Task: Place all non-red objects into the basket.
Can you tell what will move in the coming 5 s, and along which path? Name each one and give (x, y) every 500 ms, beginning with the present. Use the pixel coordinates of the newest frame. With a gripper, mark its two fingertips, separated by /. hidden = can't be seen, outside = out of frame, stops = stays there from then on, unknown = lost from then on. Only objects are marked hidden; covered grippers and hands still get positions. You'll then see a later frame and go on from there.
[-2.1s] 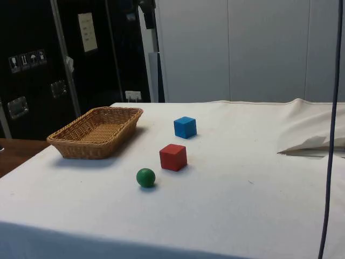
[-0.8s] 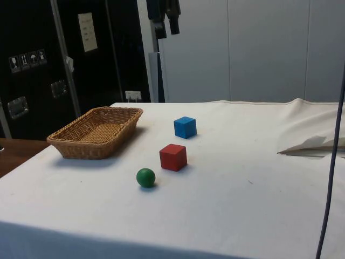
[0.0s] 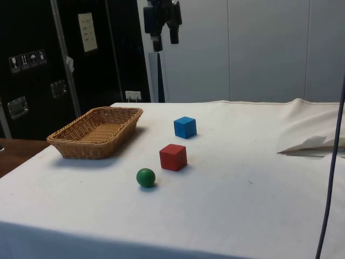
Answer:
black robot gripper: (158, 50)/(175, 43) (161, 62)/(178, 54) (168, 77)/(185, 69) (173, 90)/(191, 82) (176, 100)/(193, 92) (176, 110)/(193, 101) (177, 118)/(194, 109) (178, 128)/(195, 118) (178, 132)/(195, 122) (175, 129)/(190, 119) (177, 129)/(190, 119)

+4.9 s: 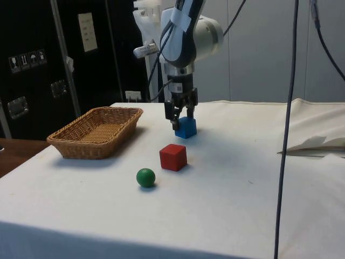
blue cube: (185, 127) (187, 127) (183, 111) (171, 102) (160, 92) (146, 85) (131, 93) (115, 102) (106, 113) (105, 125) (106, 127)
black robot gripper: (176, 129)/(190, 119) (178, 128)/(188, 120) (175, 113)/(184, 105) (163, 103)/(173, 96) (151, 93)/(162, 86) (137, 86)/(148, 79) (121, 95)/(133, 87) (105, 104)/(116, 96) (96, 113)/(109, 105) (95, 120)/(109, 112) (91, 122)/(112, 114)

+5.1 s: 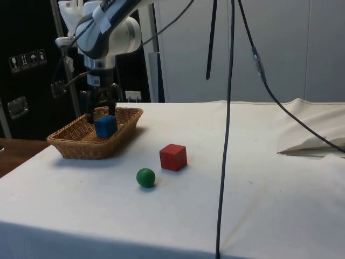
black robot gripper: (91, 122)/(112, 114) (86, 106)/(108, 99) (85, 91)/(108, 85) (88, 81)/(111, 76) (95, 76)/(117, 72) (102, 76)/(124, 71) (107, 77)/(130, 72) (109, 79)/(134, 73) (115, 80)/(139, 73) (124, 83)/(147, 75) (136, 86)/(157, 78)

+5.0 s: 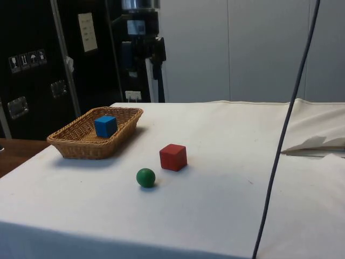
black robot gripper: (136, 86)/(157, 78) (148, 92)/(168, 82) (153, 98)/(172, 89) (155, 103)/(174, 94) (143, 107)/(164, 98) (133, 123)/(155, 111) (128, 139)/(151, 126) (129, 153)/(151, 140) (130, 167)/(153, 153) (132, 177)/(154, 162) (133, 182)/(154, 166)

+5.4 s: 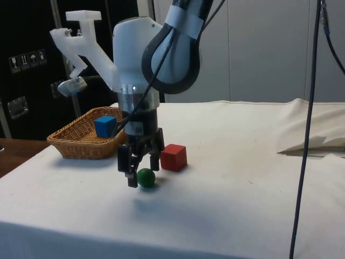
green ball: (146, 178) (145, 179) (142, 163) (138, 141) (131, 132) (124, 127) (112, 121) (103, 119) (94, 119) (97, 121) (100, 122)
black robot gripper: (133, 186)/(155, 169) (139, 185)/(149, 175) (135, 170)/(147, 160) (131, 147)/(143, 137) (124, 138)/(137, 128) (116, 132)/(130, 123) (104, 126)/(118, 118) (95, 123)/(109, 115) (86, 123)/(100, 115) (90, 126)/(102, 117) (93, 128)/(105, 119)

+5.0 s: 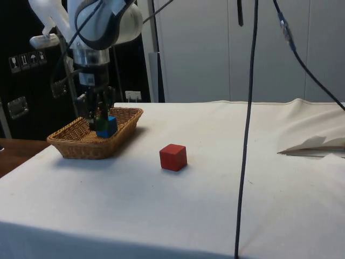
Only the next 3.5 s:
green ball: (100, 122) (102, 124) (101, 128) (102, 131) (106, 135) (114, 131) stops
black robot gripper: (93, 128)/(105, 119) (96, 129)/(106, 120) (95, 133)/(106, 125) (94, 135)/(108, 127) (90, 133)/(111, 124) (90, 121)/(110, 111) (90, 108)/(111, 99) (98, 93)/(118, 84)

